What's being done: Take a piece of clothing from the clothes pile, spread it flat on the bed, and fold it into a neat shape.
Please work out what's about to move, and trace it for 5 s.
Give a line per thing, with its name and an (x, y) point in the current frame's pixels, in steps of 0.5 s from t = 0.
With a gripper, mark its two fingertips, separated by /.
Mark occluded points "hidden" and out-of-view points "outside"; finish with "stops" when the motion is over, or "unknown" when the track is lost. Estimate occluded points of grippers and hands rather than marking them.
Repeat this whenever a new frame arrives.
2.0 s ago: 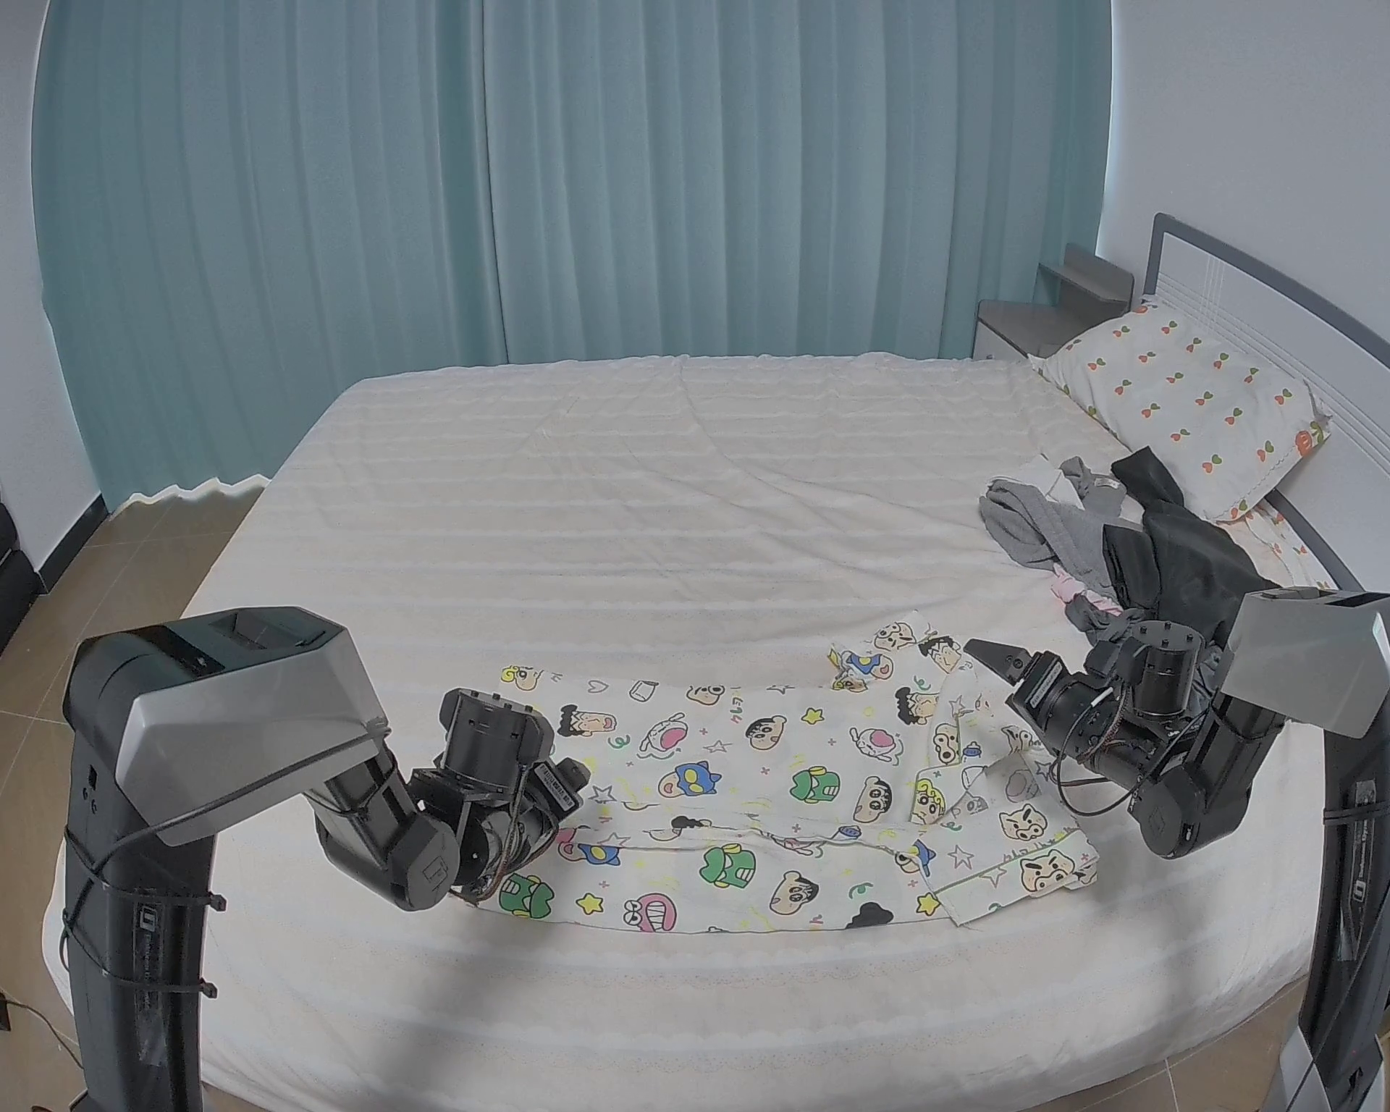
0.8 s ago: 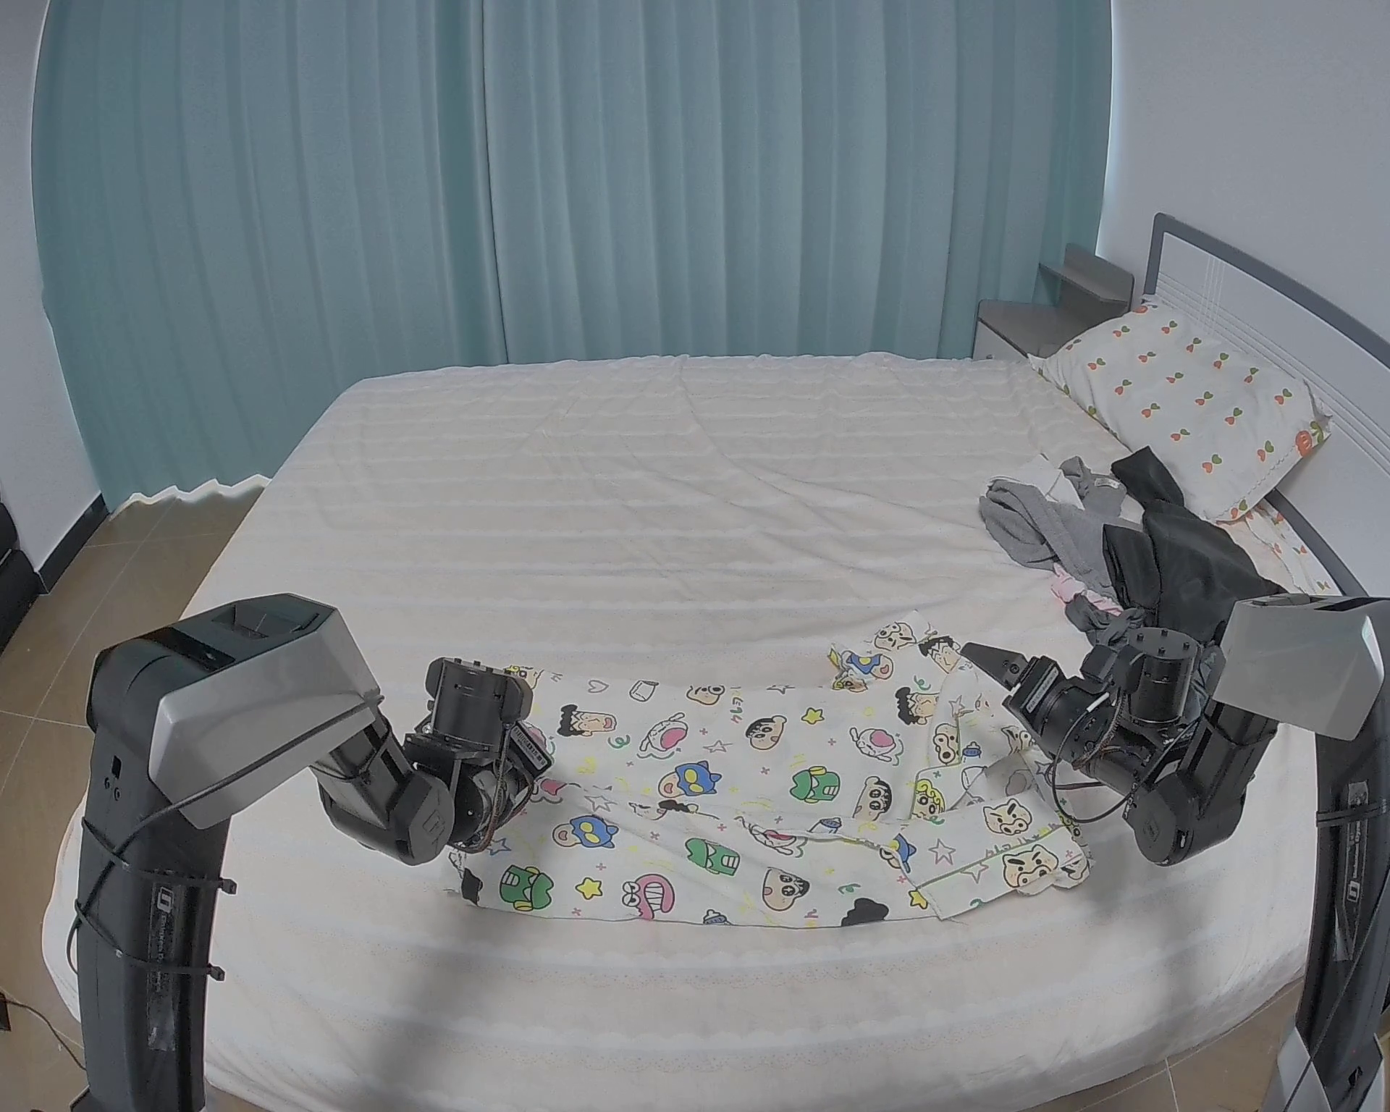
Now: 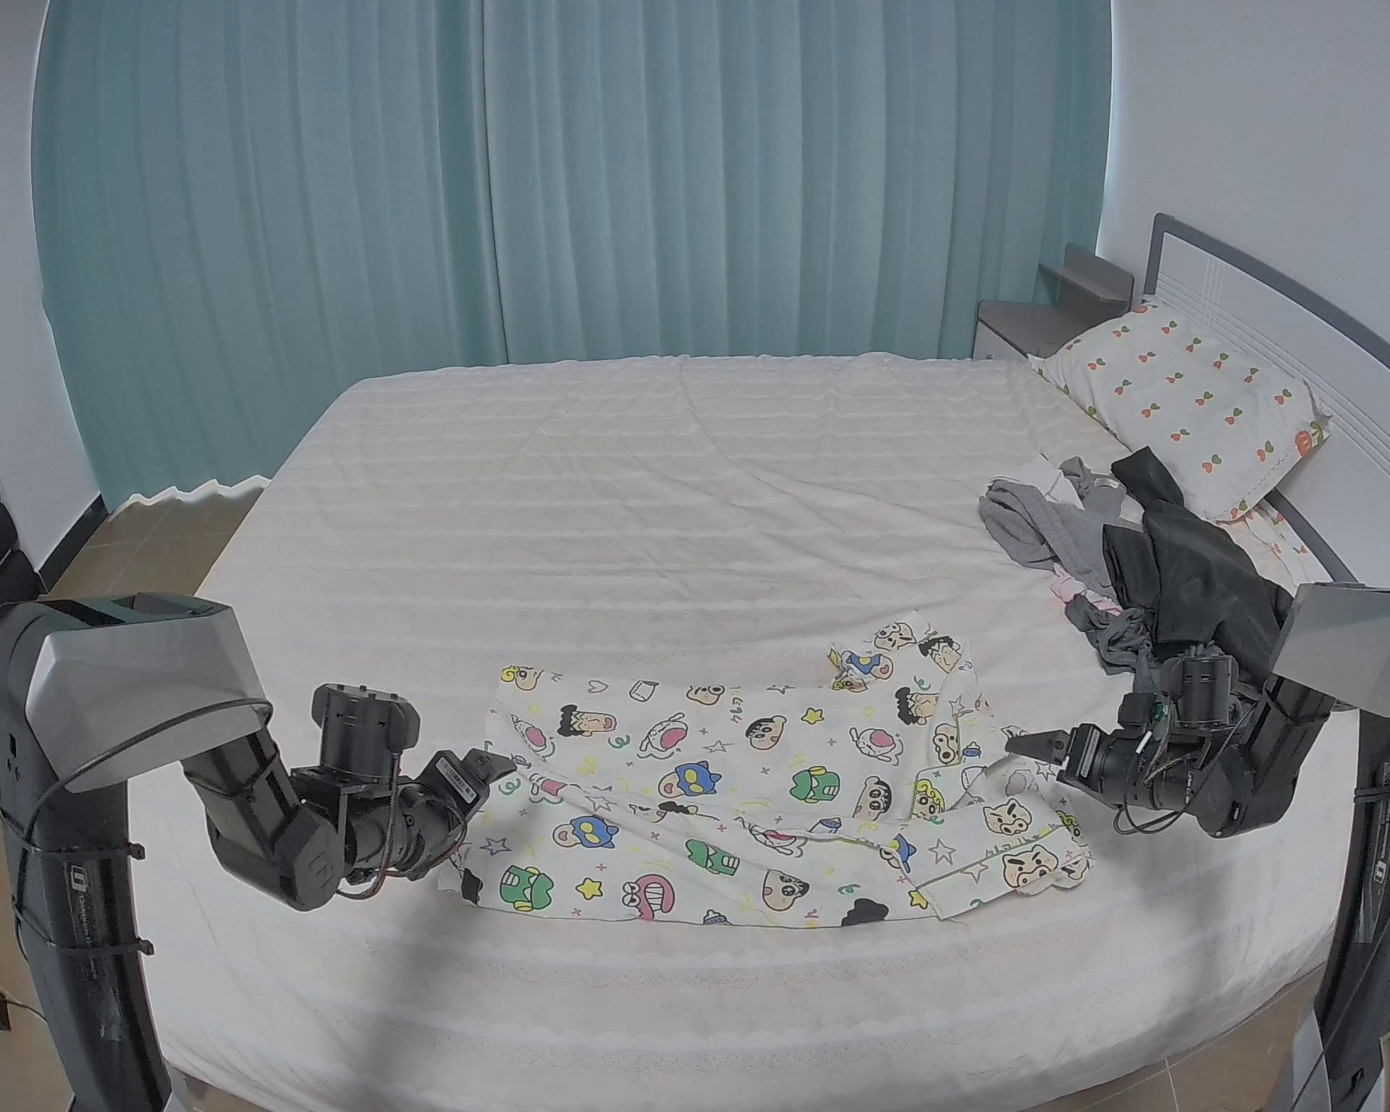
robot's right gripper: (1013, 749)/(1061, 779) (1010, 793)/(1057, 806) (1019, 809)/(1022, 811) (1024, 795)/(1026, 795) (1039, 770)/(1040, 770) (1022, 787)/(1026, 788) (1000, 788)/(1035, 798) (984, 802)/(1021, 815) (1002, 804)/(1003, 805) (1008, 776)/(1010, 777) (1023, 715)/(1024, 716)

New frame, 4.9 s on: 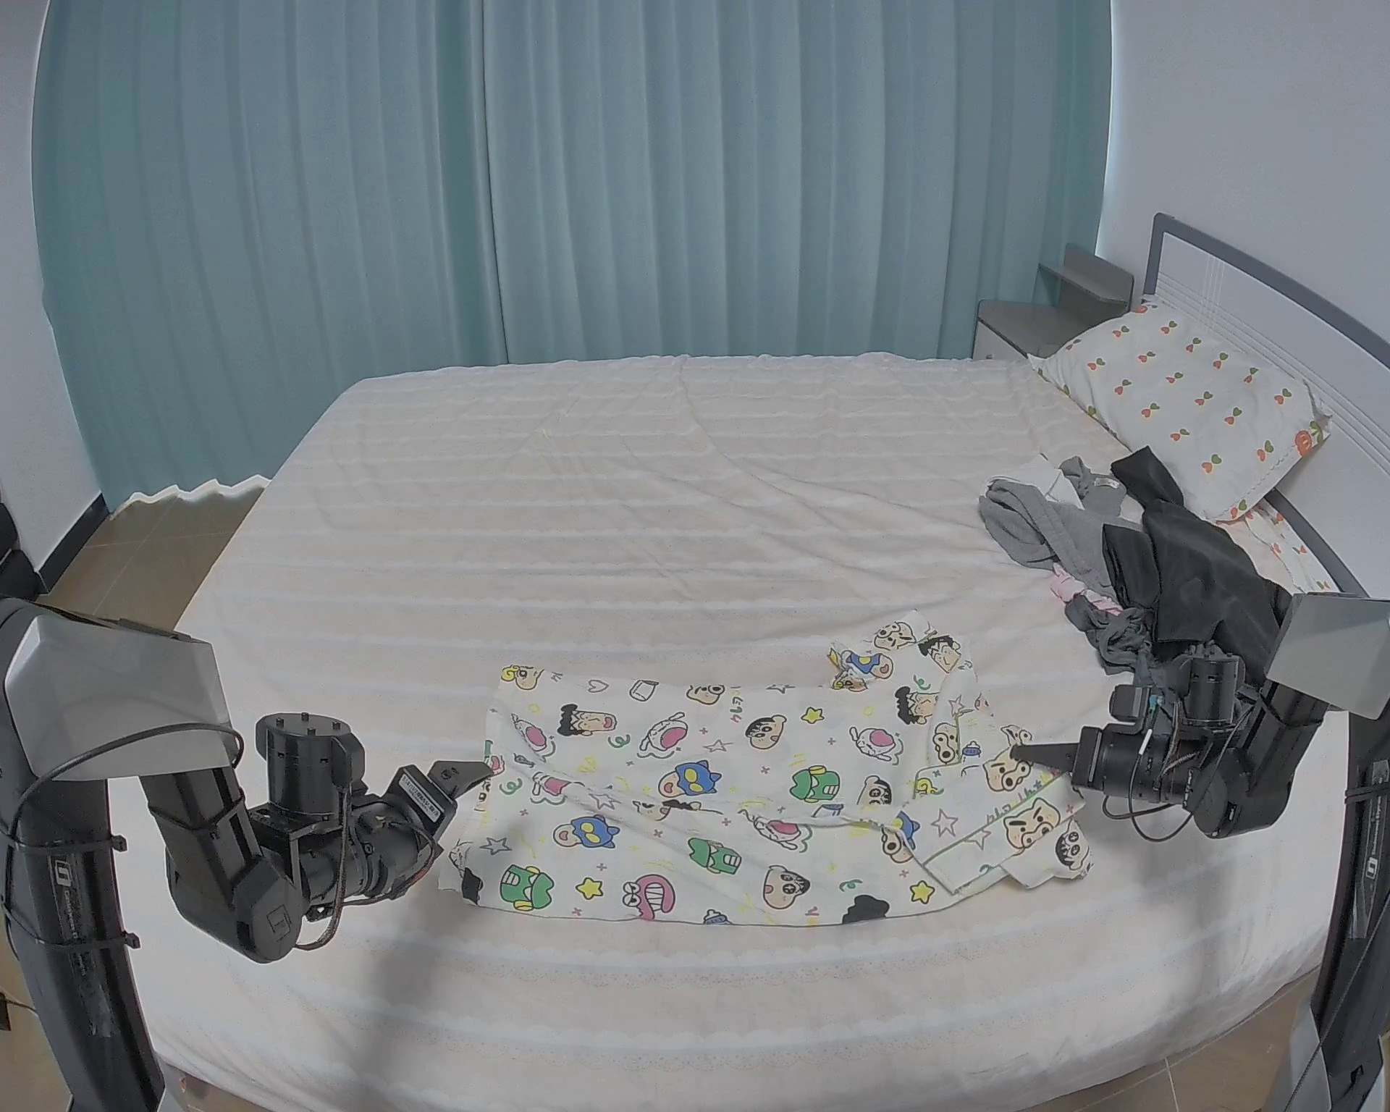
robot's right gripper: (1018, 737)/(1020, 738) (1017, 728)/(1019, 729) (1016, 728)/(1043, 749) (1044, 726)/(1085, 764) (949, 739)/(995, 788) (942, 804)/(996, 841) (956, 785)/(1009, 820) (983, 798)/(1036, 840) (977, 804)/(1029, 848) (978, 786)/(1025, 838) (975, 782)/(1022, 835)

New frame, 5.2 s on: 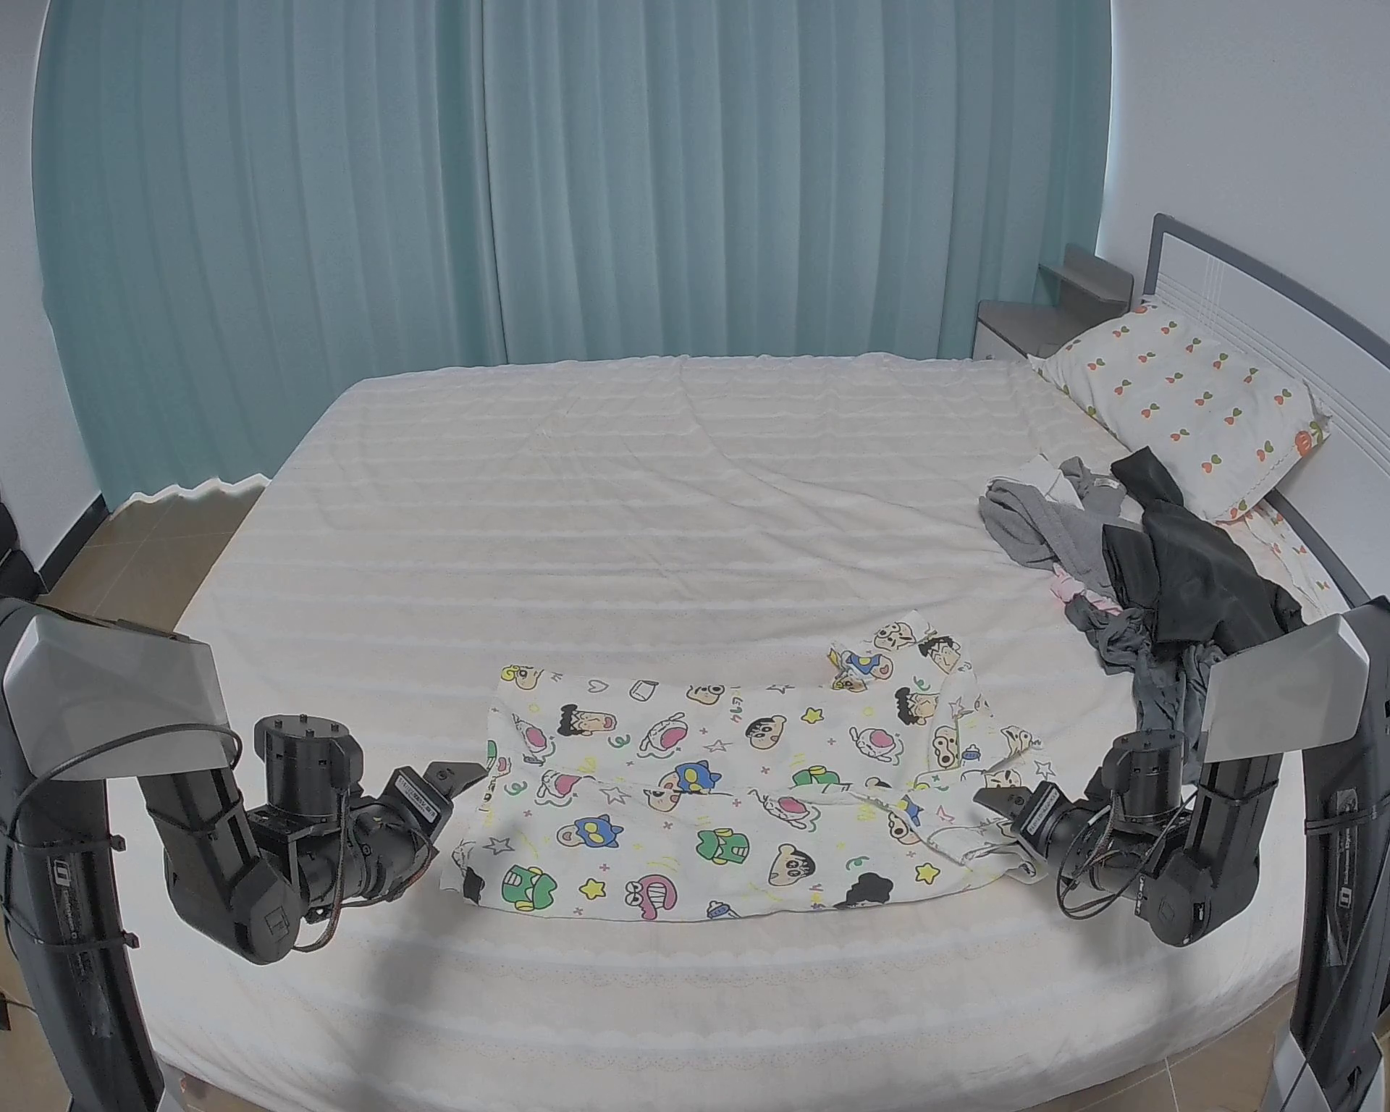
robot's right gripper: (984, 801)/(1016, 836) (1005, 817)/(1008, 820) (1006, 827)/(1009, 829) (999, 863)/(1021, 883) (1003, 815)/(1055, 870) (985, 768)/(1034, 825) (991, 804)/(1039, 857) (992, 734)/(1039, 792) (996, 695)/(1030, 764) (995, 708)/(1031, 777) (995, 713)/(1030, 781)

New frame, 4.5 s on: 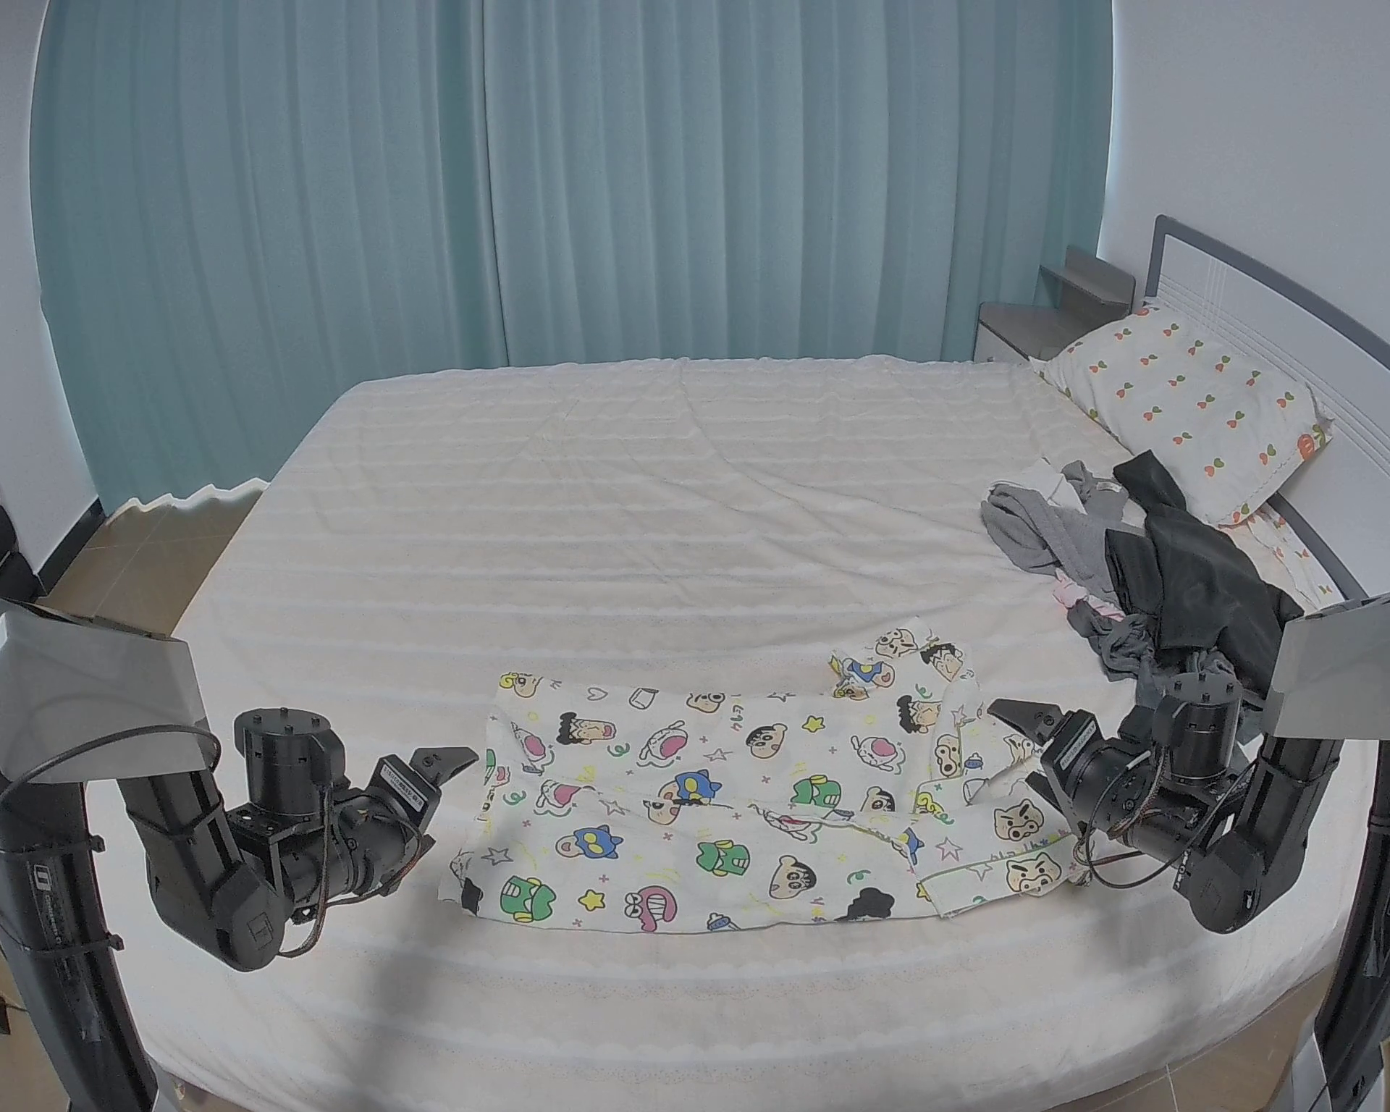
white cartoon-print shirt: (769, 804) (770, 814) (771, 825) (771, 825) (770, 825) (767, 827) (765, 830) (763, 833) (762, 834) (762, 834) (767, 854)
robot's left gripper: (431, 839)/(472, 760) (434, 829)/(485, 762) (458, 845)/(536, 835) (468, 841)/(545, 845) (485, 848)/(523, 850) (486, 866)/(490, 866) (474, 885)/(478, 885) (467, 895)/(471, 895) (422, 880)/(503, 881) (418, 810)/(496, 790) (431, 779)/(508, 759)
robot's right gripper: (995, 708)/(1031, 777) (995, 713)/(1030, 781) (993, 721)/(1031, 785) (989, 733)/(1028, 795) stops

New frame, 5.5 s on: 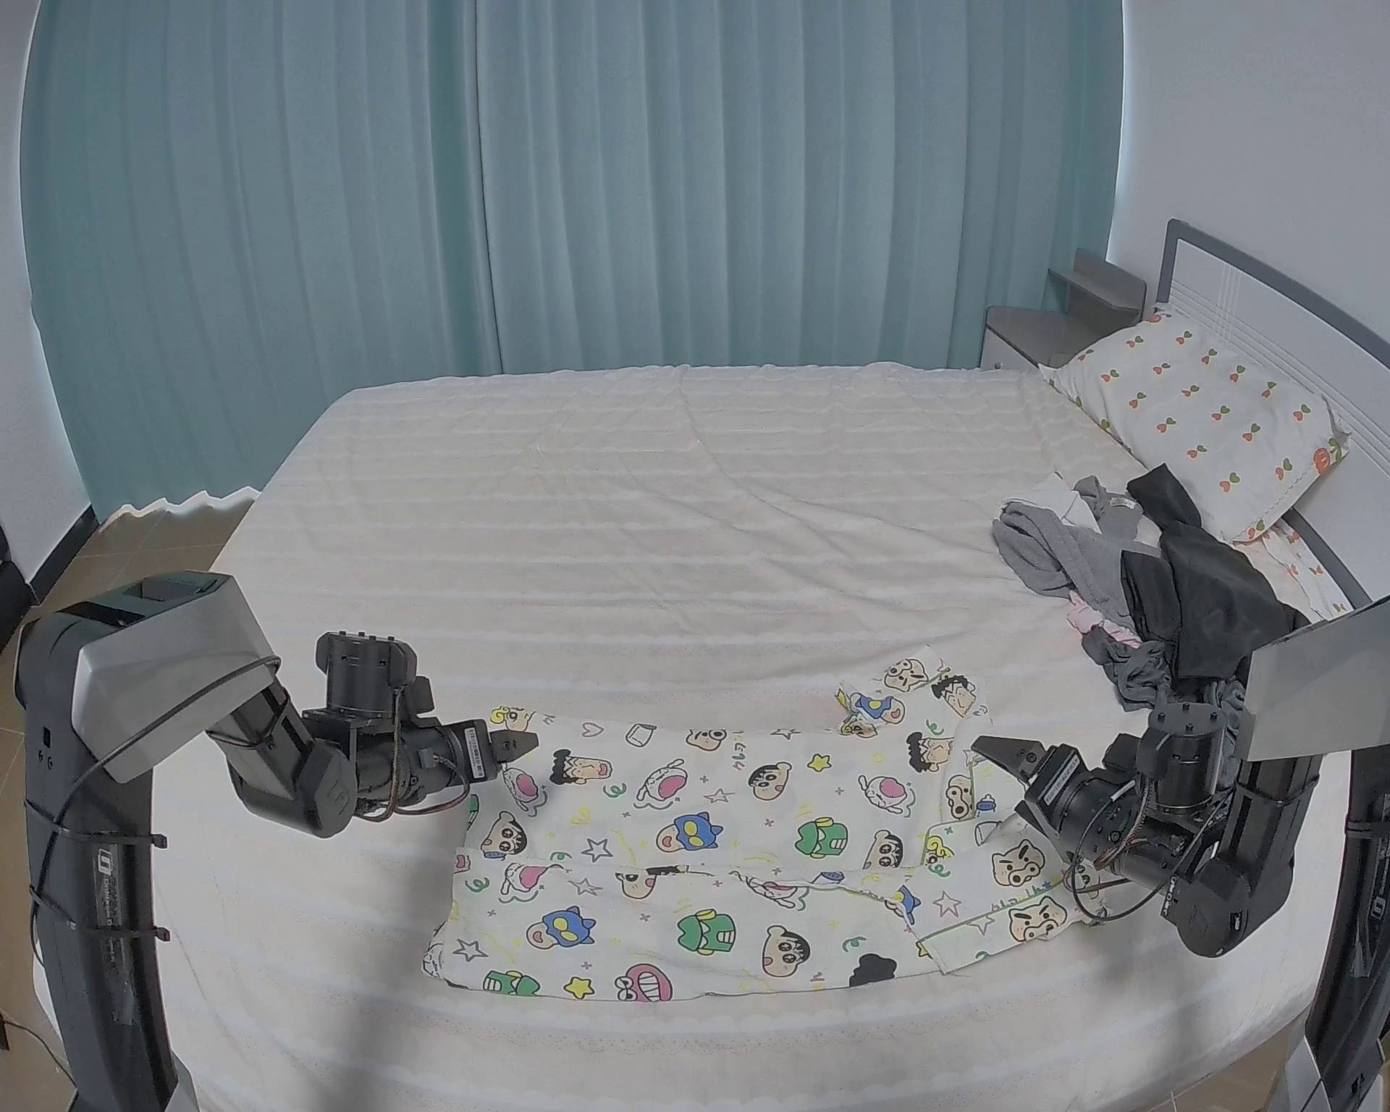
robot's left gripper: (453, 755)/(533, 742) (472, 766)/(550, 755) (505, 765)/(547, 759) (512, 747)/(516, 746) (492, 726)/(495, 724) (471, 712)/(475, 711) (454, 708)/(458, 707) (447, 702)/(451, 701) stops
robot's right gripper: (979, 745)/(1019, 806) (975, 748)/(1016, 809) (973, 748)/(1015, 808) (981, 734)/(1033, 786) (975, 689)/(1033, 731) (950, 693)/(1009, 729) (937, 692)/(995, 725) (926, 699)/(985, 727) (918, 697)/(971, 726) (953, 706)/(955, 708) (962, 674)/(964, 676)

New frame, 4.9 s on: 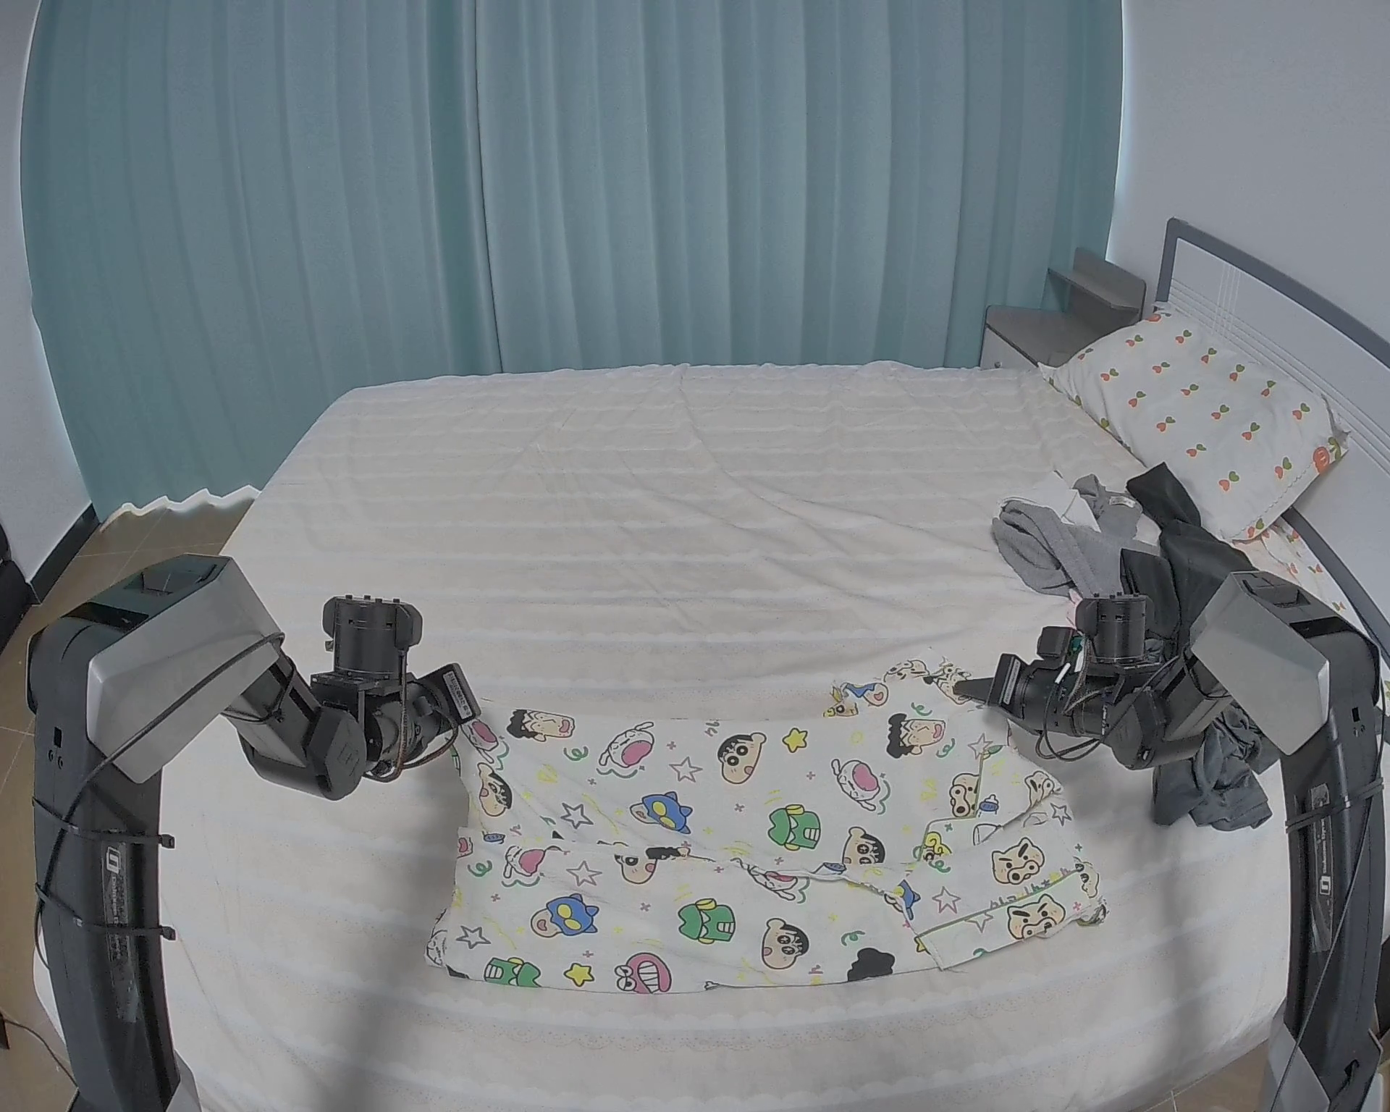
robot's left gripper: (445, 703)/(449, 702) (447, 691)/(451, 689) (452, 706)/(455, 704) (448, 733)/(485, 715) (447, 724)/(520, 686) (486, 732)/(559, 698) (509, 713)/(512, 711) (498, 697)/(501, 696) (463, 726)/(525, 700) (461, 701)/(538, 670) (475, 725)/(552, 697)

